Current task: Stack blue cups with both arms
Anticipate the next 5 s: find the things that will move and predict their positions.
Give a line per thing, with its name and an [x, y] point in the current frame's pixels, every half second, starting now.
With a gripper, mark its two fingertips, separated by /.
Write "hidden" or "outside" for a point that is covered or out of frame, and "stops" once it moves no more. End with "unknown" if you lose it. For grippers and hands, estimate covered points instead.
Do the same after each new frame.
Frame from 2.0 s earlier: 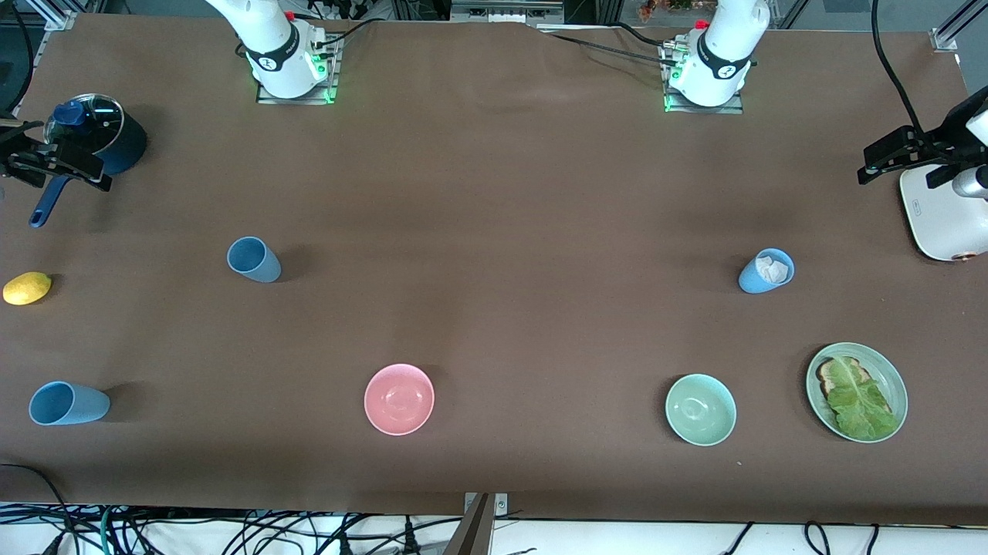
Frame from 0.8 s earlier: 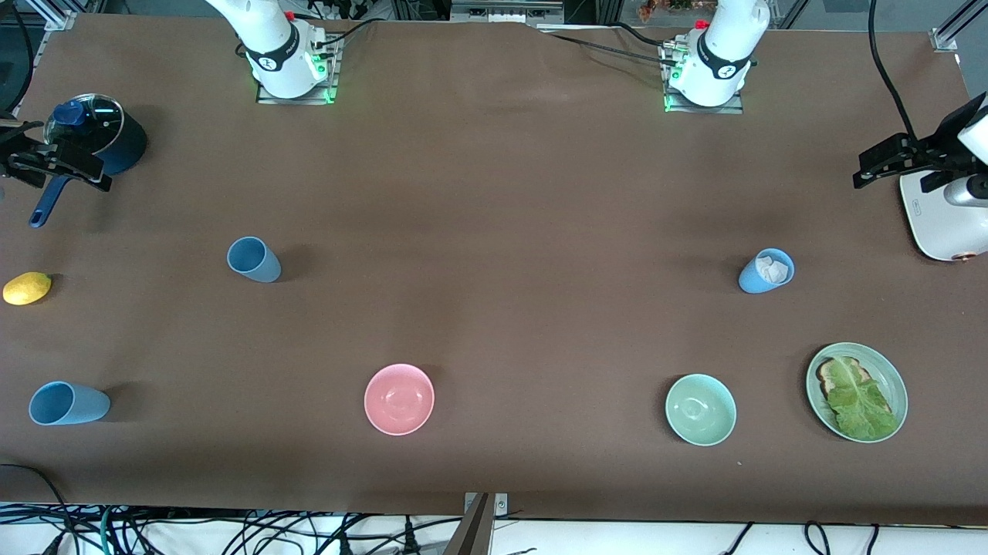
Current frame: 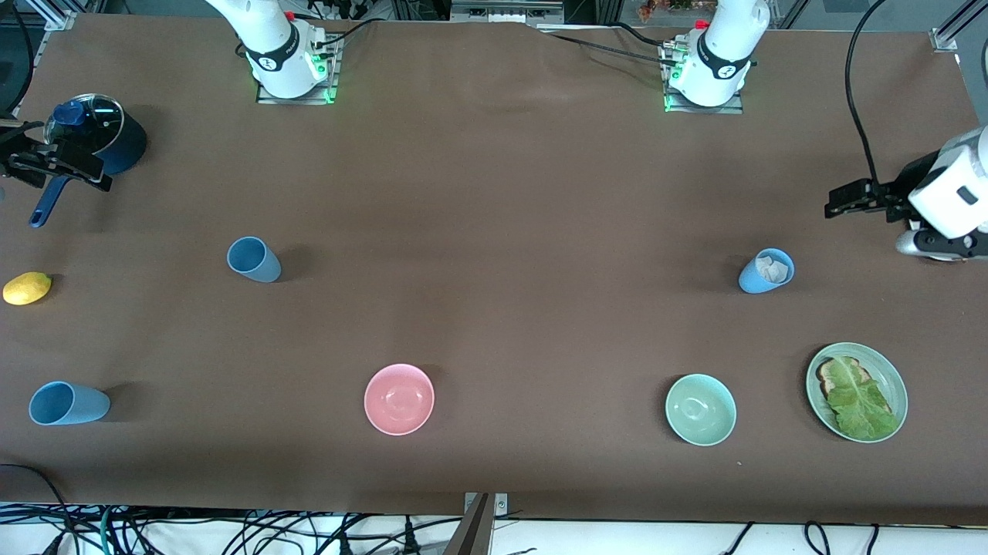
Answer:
robot's left gripper: [828, 213]/[885, 217] [813, 236]/[867, 240] [815, 253]/[867, 255] [834, 259]/[883, 265] [810, 271]/[856, 278] [789, 276]/[833, 282] [785, 269]/[829, 274] [782, 257]/[825, 261] [775, 257]/[817, 261] [774, 260]/[814, 264] [790, 269]/[804, 270]

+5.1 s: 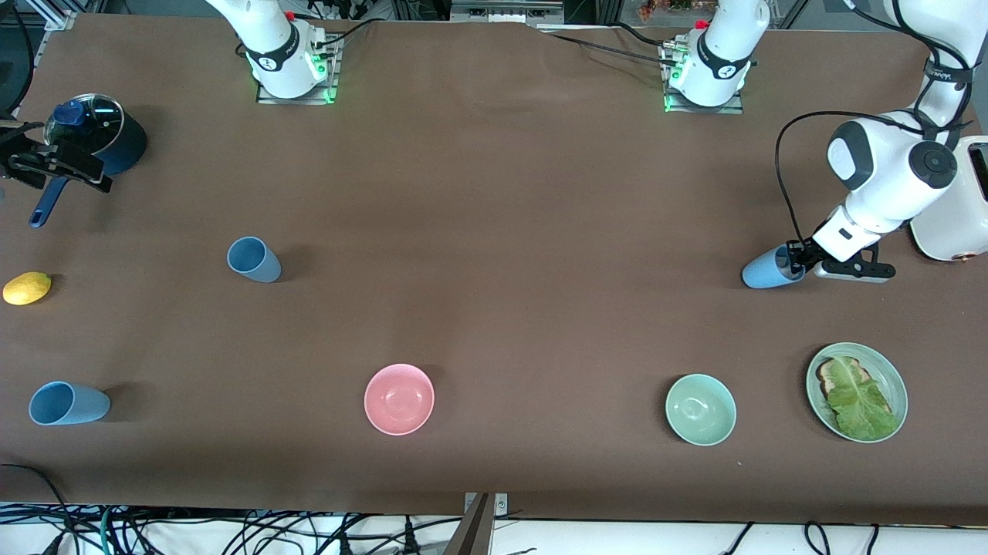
light blue cup with white contents: [772, 268] [781, 269] [778, 261] [772, 249] [705, 236] [617, 208] [547, 200] [529, 222] [526, 255] [516, 265] [507, 270]
robot's left gripper: [794, 269]/[802, 270] [804, 270]/[807, 271] [829, 257]/[832, 257] [813, 247]/[816, 247] [731, 237]/[734, 237] [637, 203]/[640, 203] [559, 186]/[562, 185] [549, 212]/[551, 211] [544, 248]/[546, 247] [533, 257]/[535, 257] [520, 263]/[522, 262]

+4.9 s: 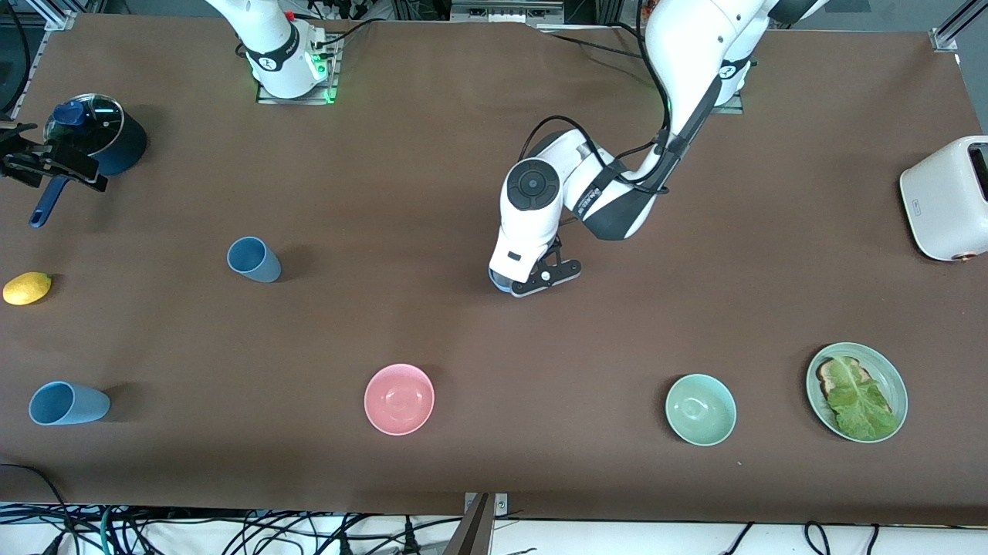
robot's left gripper: [524, 264]/[526, 263] [517, 264]/[519, 263] [511, 270]/[527, 264] [495, 274]/[535, 259] [498, 265]/[540, 251] [539, 254]/[589, 245] [652, 263]/[709, 262] [743, 271]/[803, 272] [816, 275]/[876, 269] [818, 246]/[879, 242] [802, 232]/[865, 230]
robot's right gripper: [41, 182]/[102, 186] [42, 181]/[103, 185] [43, 180]/[103, 185] [43, 180]/[103, 184] [47, 176]/[106, 180] [48, 176]/[107, 180] [49, 176]/[109, 179] [86, 202]/[141, 205] [121, 232]/[170, 235] [174, 254]/[218, 257] [200, 255]/[242, 256]

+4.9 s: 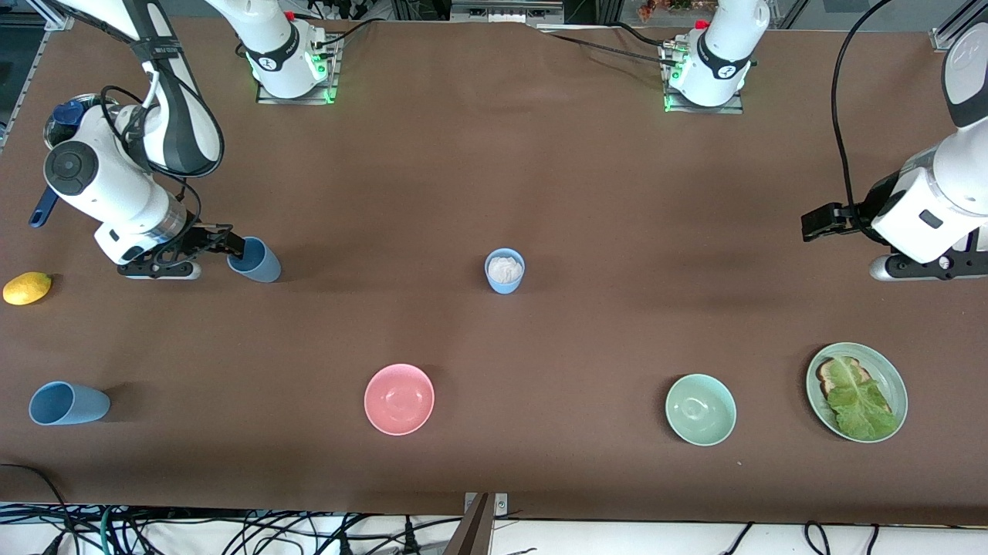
empty blue cup: [253, 259] [252, 259] [241, 260] [230, 261] [262, 260] [338, 255] [416, 250] [478, 249] [496, 252] [502, 260] [503, 262]
robot's left gripper: [806, 233]/[868, 231] [807, 213]/[875, 212] [809, 185]/[881, 185] [825, 164]/[898, 166] [857, 166]/[925, 173] [852, 172]/[917, 178] stops
robot's right gripper: [195, 255]/[237, 256] [209, 258]/[248, 257] [230, 261]/[235, 260] [214, 265]/[216, 265] [215, 255]/[217, 255] [313, 243]/[315, 243] [394, 247]/[396, 247] [460, 245]/[462, 245] [476, 249]/[478, 249] [462, 254]/[481, 256] [418, 247]/[467, 252]

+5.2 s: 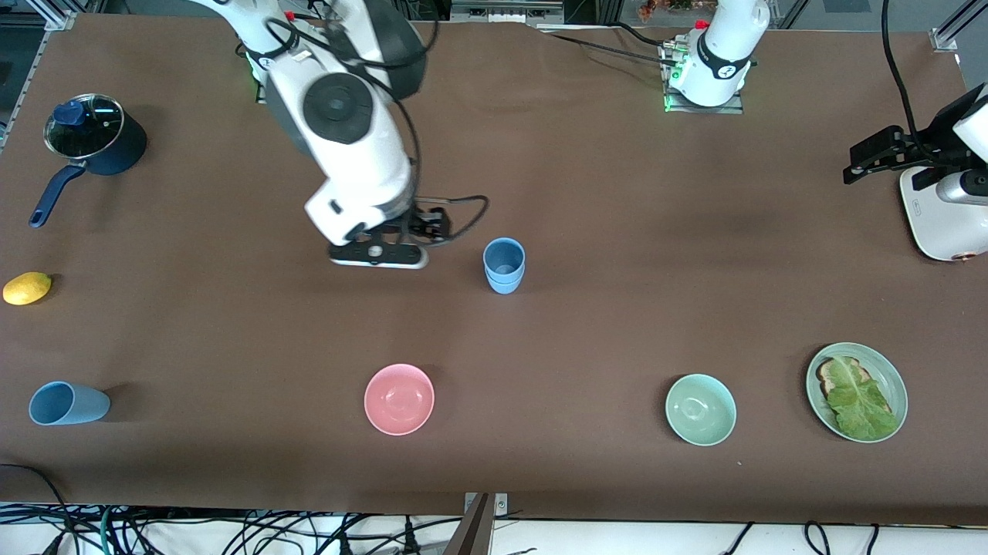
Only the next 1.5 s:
robot's right gripper: [377, 238]/[430, 242] [197, 227]/[259, 233] [73, 210]/[134, 217] [64, 189]/[120, 197]

